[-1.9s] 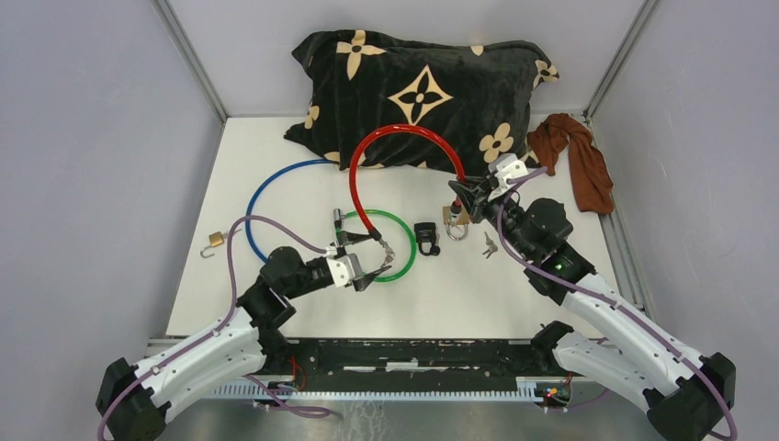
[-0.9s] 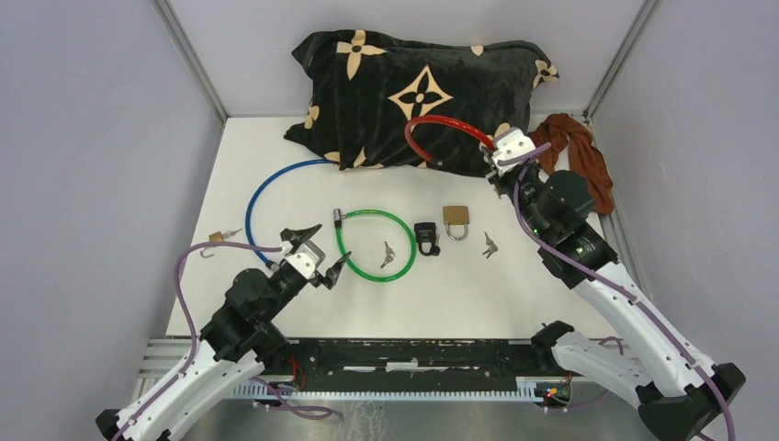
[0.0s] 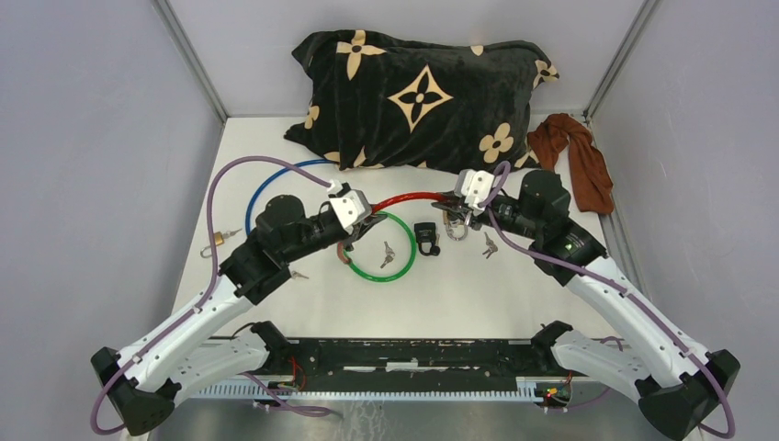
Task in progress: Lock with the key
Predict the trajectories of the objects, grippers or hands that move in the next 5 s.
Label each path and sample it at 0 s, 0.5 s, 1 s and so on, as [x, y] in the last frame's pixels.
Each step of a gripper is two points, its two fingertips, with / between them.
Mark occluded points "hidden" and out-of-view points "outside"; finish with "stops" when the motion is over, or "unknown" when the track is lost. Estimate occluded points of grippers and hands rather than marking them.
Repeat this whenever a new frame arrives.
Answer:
red cable lock: [398, 219] [390, 244] [386, 253] [391, 246] [405, 224] [416, 179] [421, 149] [413, 157] [399, 171] [394, 180] [392, 162]
keys of the red cable lock: [449, 225] [449, 254] [444, 275] [446, 267] [446, 236] [454, 205] [459, 195] [462, 196] [457, 200] [452, 202] [427, 206]
robot's left gripper: [385, 210]/[386, 212] [372, 231]/[373, 234] [371, 240]/[371, 244] [372, 240]/[373, 244] [385, 240]/[389, 249] [376, 246]/[384, 259] [359, 231]/[377, 251] [327, 193]/[349, 208] [342, 194]/[357, 214] [349, 210]/[350, 211] [367, 199]/[367, 200]
robot's right gripper: [434, 198]/[434, 197] [432, 244]/[434, 206] [441, 268]/[437, 235] [428, 258]/[428, 258] [447, 204]/[448, 204] [459, 166]/[459, 166] [460, 151]/[461, 150] [453, 165]/[453, 165] [445, 173]/[445, 172] [442, 174]/[442, 174] [432, 167]/[433, 167]

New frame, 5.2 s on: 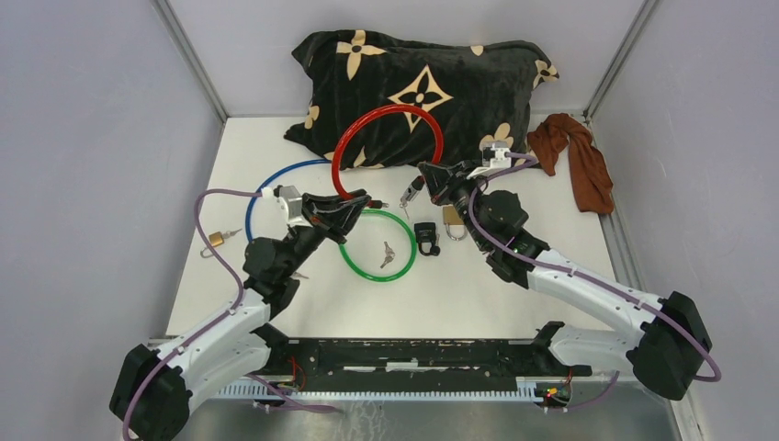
red cable lock: [387, 155] [383, 152] [383, 151] [384, 151] [386, 151] [398, 150] [396, 152] [389, 148] [388, 144] [389, 142] [387, 132]
keys of the red cable lock: [405, 210] [385, 208] [380, 208] [377, 208] [376, 208] [373, 201] [370, 209] [369, 211] [365, 208] [367, 204] [368, 200]
robot's left gripper: [367, 192]/[368, 193] [367, 185]/[368, 186] [370, 185]/[371, 186] [369, 184]/[370, 185] [373, 186]/[374, 187] [381, 183]/[382, 184] [381, 184]/[386, 189] [375, 178]/[393, 197] [373, 176]/[396, 201] [382, 186]/[388, 192] [381, 184]/[387, 191]
robot's right gripper: [426, 161]/[426, 161] [414, 163]/[415, 163] [409, 163]/[410, 163] [409, 163]/[409, 163] [406, 163]/[406, 163] [404, 165]/[404, 165] [403, 172]/[403, 172] [401, 173]/[401, 173] [398, 166]/[399, 166] stops

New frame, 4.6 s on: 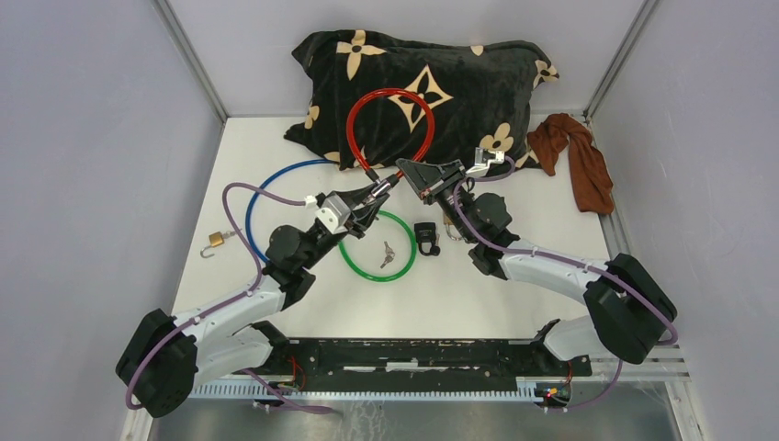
red cable lock: [389, 141] [386, 129] [386, 135] [406, 163] [417, 163] [424, 169] [424, 186] [422, 205] [420, 202] [418, 201] [401, 206]
keys of the red cable lock: [368, 202] [368, 200] [372, 205] [374, 214] [375, 214] [375, 214] [372, 215] [365, 219] [366, 217] [365, 217] [358, 209]
robot's left gripper: [382, 185]/[389, 193] [380, 182]/[386, 190] [378, 191]/[383, 198] [379, 203]/[383, 210] [381, 198]/[385, 206] [385, 196]/[389, 206] [377, 181]/[387, 198] [383, 188]/[394, 214] [388, 197]/[394, 214] [392, 201]/[396, 212] [384, 197]/[389, 208]
robot's right gripper: [398, 162]/[398, 162] [395, 161]/[395, 161] [394, 178]/[395, 176] [388, 205]/[389, 198] [394, 202]/[394, 198] [397, 202]/[398, 197] [400, 214]/[400, 209] [399, 212]/[400, 207] [398, 210]/[399, 205] [397, 208]/[397, 203] [395, 223]/[399, 196]

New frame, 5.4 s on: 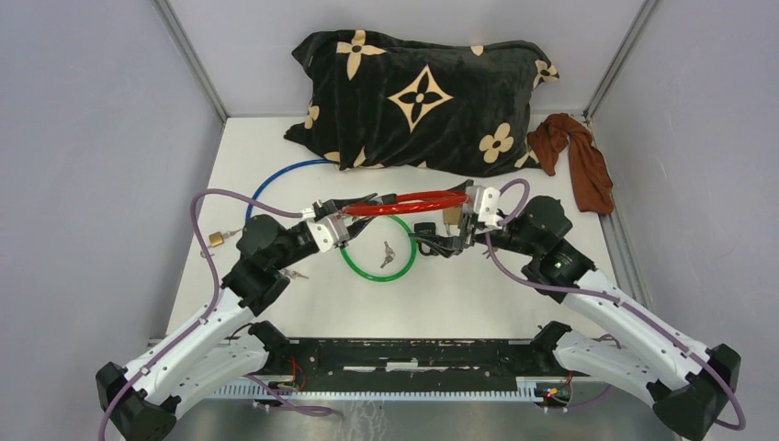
red cable lock: [405, 203] [402, 200] [427, 195] [430, 190] [432, 196] [434, 201] [434, 202] [438, 210] [440, 215] [445, 215] [448, 214]
keys of the red cable lock: [359, 208] [358, 216] [361, 220] [363, 221] [364, 225] [363, 230] [362, 235] [362, 236] [363, 233] [368, 232] [371, 232]
robot's left gripper: [379, 196]/[384, 206] [377, 201]/[382, 211] [377, 206]/[382, 215] [377, 204]/[381, 214] [379, 210]/[382, 220] [380, 222]/[383, 232] [380, 222]/[383, 232] [381, 226]/[384, 236] [378, 209]/[385, 238] [368, 218]/[375, 243] [372, 218]/[376, 231]
robot's right gripper: [409, 232]/[418, 198] [406, 253]/[407, 226] [382, 232]/[386, 202] [369, 211]/[372, 198] [372, 212]/[373, 208] [378, 230]/[380, 208] [384, 241]/[385, 218] [385, 232]/[385, 227] [386, 232]/[387, 225] [394, 230]/[394, 222] [395, 232]/[396, 224]

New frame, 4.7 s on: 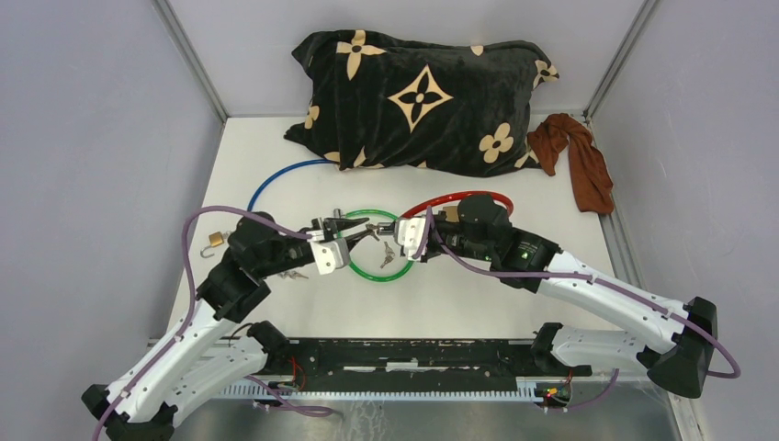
red cable lock: [448, 214] [448, 214] [452, 213] [456, 207] [457, 194] [458, 181] [453, 173] [449, 175] [447, 178] [445, 178] [439, 178]
keys of the red cable lock: [371, 231] [371, 233] [377, 228] [381, 222] [385, 214] [388, 206] [385, 207] [379, 212] [376, 216] stops
robot's left gripper: [370, 219]/[372, 228] [374, 227]/[374, 228] [378, 226]/[378, 226] [385, 218]/[385, 218] [388, 218]/[388, 218] [390, 205]/[390, 205] [387, 200]/[388, 201] [377, 215]/[384, 223] [368, 207]/[374, 229] [379, 211]/[382, 218] [374, 214]/[374, 214]
robot's right gripper: [395, 231]/[395, 224] [395, 233]/[395, 225] [398, 228]/[399, 220] [404, 218]/[405, 211] [407, 216]/[408, 208] [406, 202]/[407, 194] [404, 197]/[406, 190] [399, 202]/[401, 194] [397, 206]/[399, 198] [396, 209]/[397, 201] [393, 214]/[394, 205]

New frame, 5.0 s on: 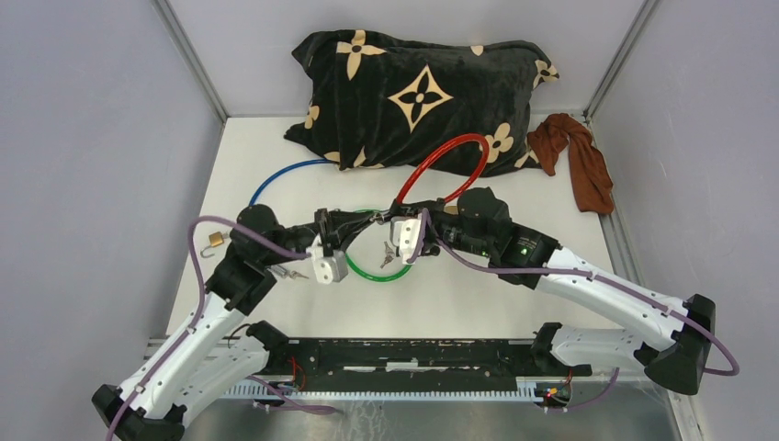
red cable lock: [438, 178] [435, 192] [439, 197] [453, 189] [456, 185] [459, 184] [453, 184] [452, 183] [452, 182] [453, 192] [456, 202]
keys of the red cable lock: [375, 219] [372, 229] [374, 241] [383, 209] [387, 202] [388, 198] [382, 197] [381, 197] [380, 197] [382, 202] [383, 207]
robot's left gripper: [374, 215]/[374, 215] [375, 231]/[375, 231] [375, 229]/[372, 234] [354, 217]/[357, 237] [378, 210]/[387, 221] [375, 189]/[384, 186] [376, 189]/[384, 181] [375, 194]/[381, 187] [378, 189]/[378, 189] [382, 196]/[382, 196] [382, 204]/[382, 204]
robot's right gripper: [393, 215]/[394, 207] [397, 238]/[397, 229] [398, 236]/[399, 228] [404, 212]/[407, 204] [404, 207]/[407, 199] [407, 201]/[411, 193] [403, 200]/[406, 193] [401, 197]/[404, 190] [401, 198]/[404, 191] [403, 208]/[405, 200] [402, 216]/[404, 208]

